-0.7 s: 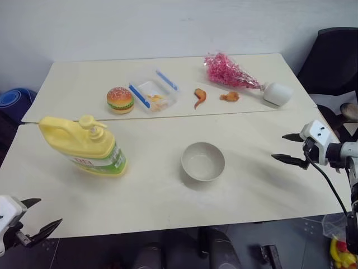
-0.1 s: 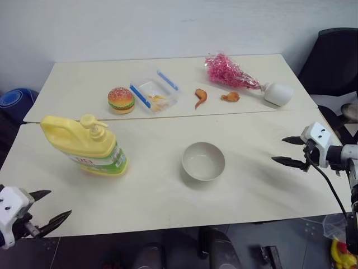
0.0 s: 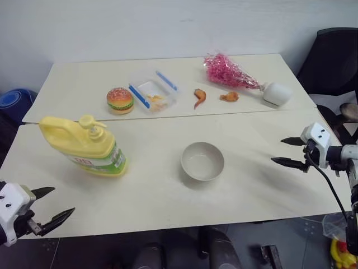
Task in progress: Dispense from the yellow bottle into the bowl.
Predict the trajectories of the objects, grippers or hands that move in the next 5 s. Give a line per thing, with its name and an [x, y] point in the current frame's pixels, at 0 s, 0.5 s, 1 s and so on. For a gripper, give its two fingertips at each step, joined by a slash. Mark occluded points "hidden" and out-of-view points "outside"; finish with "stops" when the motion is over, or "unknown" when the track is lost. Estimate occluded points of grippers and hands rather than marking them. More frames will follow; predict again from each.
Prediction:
beige bowl: [203, 162] [200, 162] [198, 161] [198, 161] [194, 152] [165, 139] [123, 135] [104, 131] [100, 138] stops
yellow pump bottle: [86, 147] [83, 148] [81, 149] [81, 149] [79, 149] [75, 149] [69, 152] [62, 155] stops
left gripper: [55, 188]/[76, 208] [89, 178]/[96, 211] [110, 171]/[110, 212] [115, 169]/[115, 210] [102, 138]/[104, 178] [67, 101]/[71, 125] [54, 115]/[55, 119] [59, 121]/[60, 124] [53, 122]/[54, 125] [54, 126]/[55, 129] [57, 129]/[57, 132]
right gripper: [280, 141]/[271, 159] [235, 156]/[233, 172] [205, 168]/[207, 180] [200, 173]/[200, 181] [195, 168]/[194, 173] [174, 155]/[174, 161] [138, 152]/[139, 159] [119, 148]/[122, 156] [117, 155]/[120, 163] stops

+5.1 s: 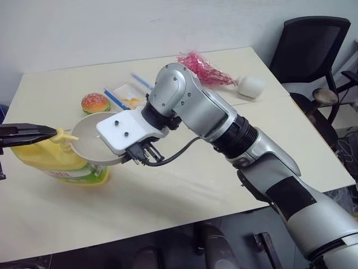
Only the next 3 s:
beige bowl: [101, 138] [97, 146] [100, 148] [103, 148] [154, 142] [206, 137] [228, 135]
yellow pump bottle: [63, 157] [64, 159] [67, 160] [67, 159] [69, 156] [71, 152] [72, 150]
left gripper: [57, 130]/[57, 133] [56, 132]/[57, 135] [61, 134]/[62, 136] [68, 134]/[69, 137] [83, 142]/[86, 161] [97, 149]/[102, 186] [100, 151]/[107, 193]
right gripper: [118, 156]/[121, 164] [117, 163]/[120, 170] [119, 164]/[123, 172] [123, 164]/[126, 171] [164, 156]/[167, 167] [206, 147]/[207, 163] [232, 128]/[232, 152]

